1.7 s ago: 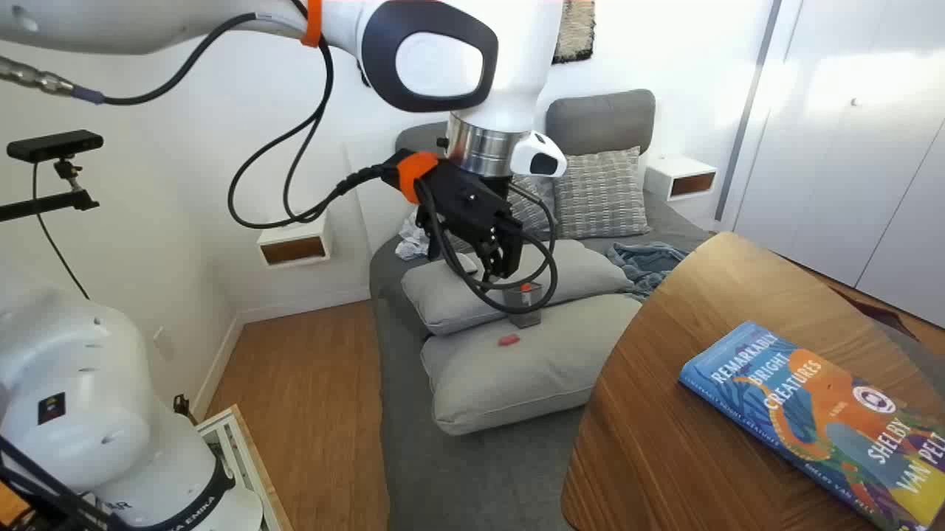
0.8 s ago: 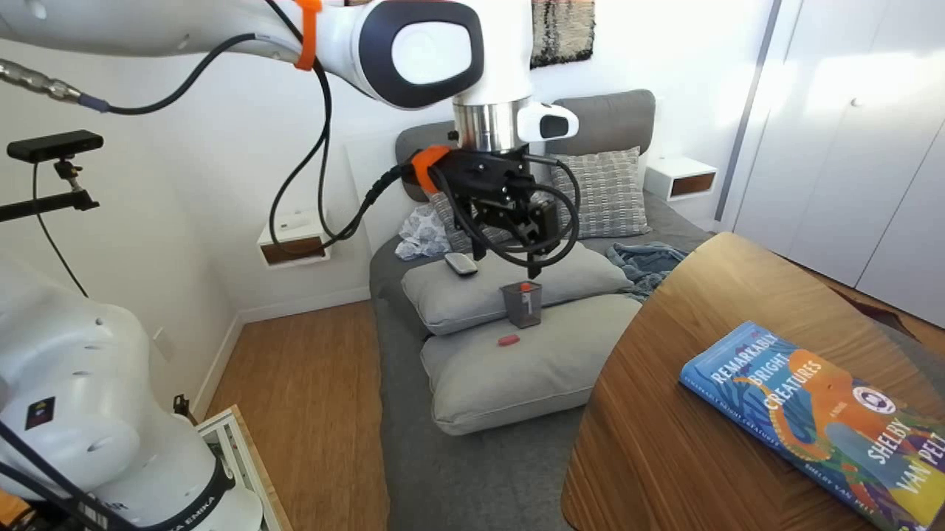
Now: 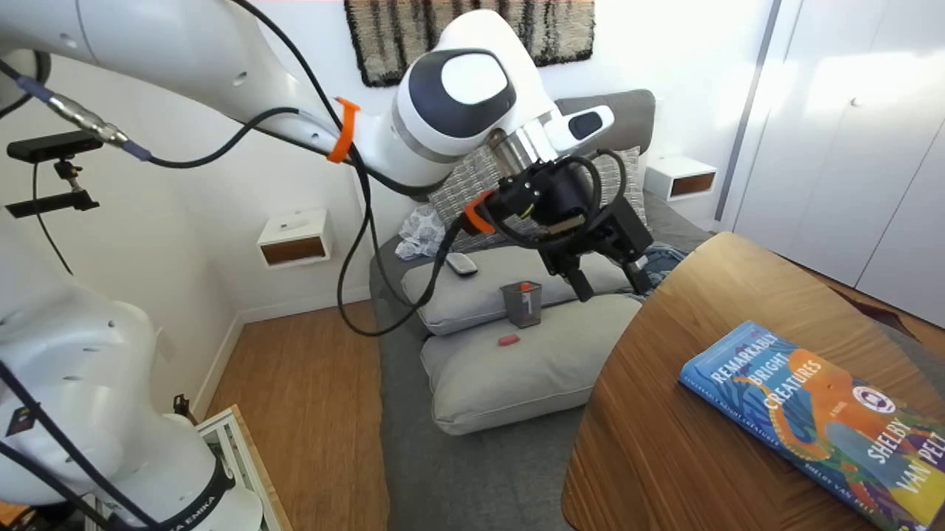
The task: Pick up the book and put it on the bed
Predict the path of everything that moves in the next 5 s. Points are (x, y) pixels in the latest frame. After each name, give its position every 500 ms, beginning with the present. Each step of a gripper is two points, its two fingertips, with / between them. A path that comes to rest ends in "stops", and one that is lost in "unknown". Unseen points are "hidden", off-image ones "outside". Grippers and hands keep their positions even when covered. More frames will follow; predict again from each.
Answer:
blue illustrated hardcover book: (825, 422) (825, 422) (825, 422) (825, 422) (825, 422) (825, 422) (827, 422) (828, 422) (830, 422) (796, 388) (731, 342)
gripper: (643, 290)/(590, 298) (700, 296)/(654, 318) (695, 306)/(650, 324) (708, 295)/(667, 319) (725, 321)/(691, 338) (721, 332)/(696, 348) (706, 354)/(702, 358) (712, 353)/(694, 367) (705, 362)/(702, 364) (686, 339)/(685, 341) (622, 296)/(621, 297)

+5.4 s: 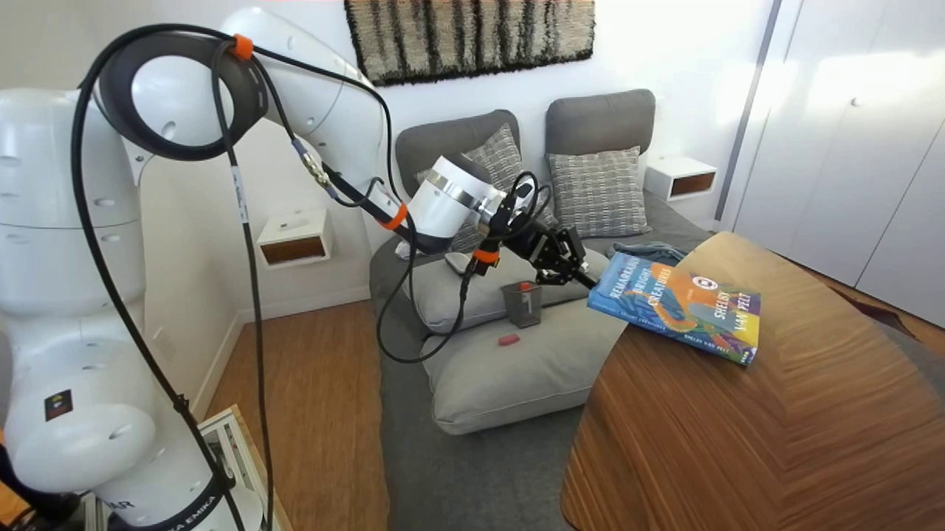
blue illustrated hardcover book: (678, 305) (675, 307) (675, 307) (675, 307) (682, 305) (675, 277) (610, 233) (555, 231) (566, 307) (537, 365) (526, 389)
gripper: (597, 283)/(596, 285) (593, 256)/(581, 277) (599, 249)/(576, 286) (623, 262)/(604, 297) (640, 278)/(630, 299) (630, 252)/(625, 266) (573, 213)/(568, 226) (529, 213)/(519, 223) (557, 302)/(543, 303) (532, 352)/(518, 350) (518, 377)/(506, 371)

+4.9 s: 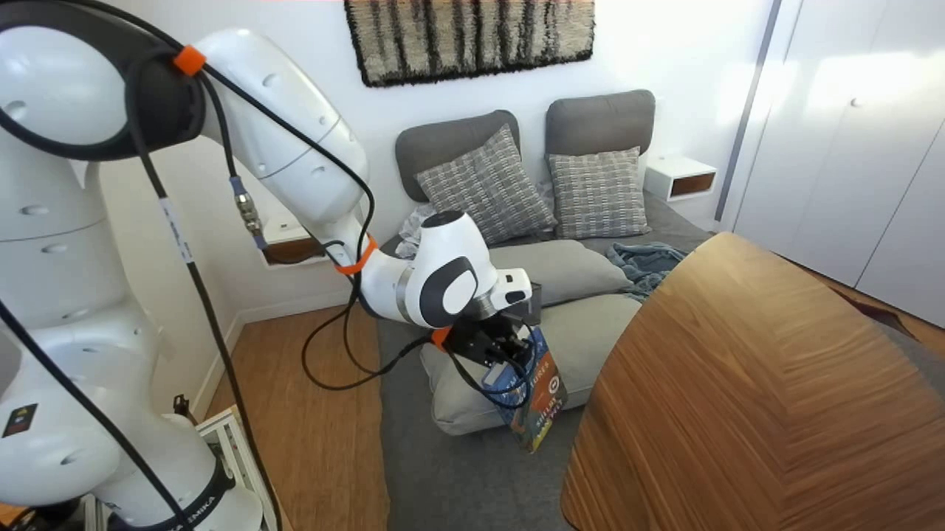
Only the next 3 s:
blue illustrated hardcover book: (526, 388) (526, 397) (532, 397) (553, 390) (575, 390) (587, 395) (599, 399)
gripper: (521, 374)/(508, 369) (522, 378)/(513, 370) (526, 377)/(520, 369) (546, 370)/(540, 363) (563, 370)/(556, 363) (564, 375)/(557, 367) (577, 367)/(559, 353)

